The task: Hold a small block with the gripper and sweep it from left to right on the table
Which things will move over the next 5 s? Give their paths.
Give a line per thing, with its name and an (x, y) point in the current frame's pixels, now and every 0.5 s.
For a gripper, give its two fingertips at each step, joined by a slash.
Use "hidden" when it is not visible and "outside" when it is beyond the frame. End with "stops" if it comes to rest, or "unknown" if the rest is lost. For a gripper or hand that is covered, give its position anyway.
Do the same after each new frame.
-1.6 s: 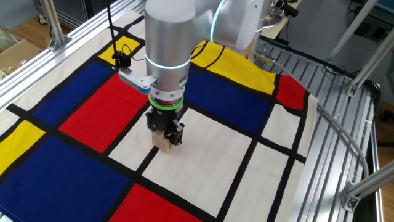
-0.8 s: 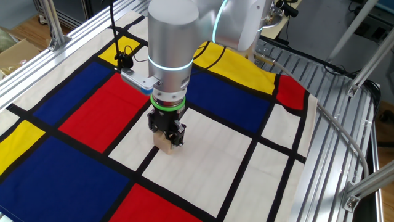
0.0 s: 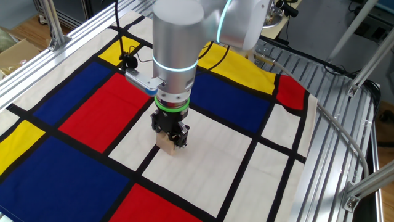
small wooden block: (167, 143) (167, 142) (167, 142) (167, 143) (168, 144) (170, 144) (172, 145) stops
robot gripper: (160, 138)/(177, 147) (161, 137)/(177, 147) (161, 137)/(177, 147) (161, 138)/(177, 148) (162, 138)/(178, 148) (164, 139)/(180, 149) (165, 139)/(182, 149) stops

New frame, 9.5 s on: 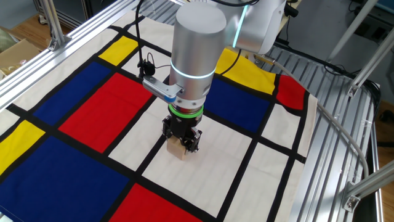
small wooden block: (178, 147) (178, 147) (178, 147) (179, 149) (180, 148) (182, 149) (185, 149) (188, 150) stops
robot gripper: (171, 141)/(188, 152) (171, 141)/(188, 152) (171, 141)/(188, 152) (171, 142)/(189, 153) (172, 142)/(190, 152) (175, 142)/(193, 153) (177, 143)/(195, 154) (180, 144)/(198, 154) stops

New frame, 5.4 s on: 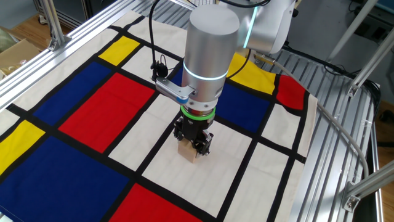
small wooden block: (189, 150) (191, 150) (194, 151) (194, 151) (195, 151) (195, 152) (197, 152) stops
robot gripper: (181, 144)/(199, 155) (184, 144)/(202, 155) (186, 145)/(204, 155) (186, 144)/(204, 155) (187, 145)/(204, 155) (187, 146)/(205, 156) (189, 146)/(207, 157) (191, 146)/(209, 157) stops

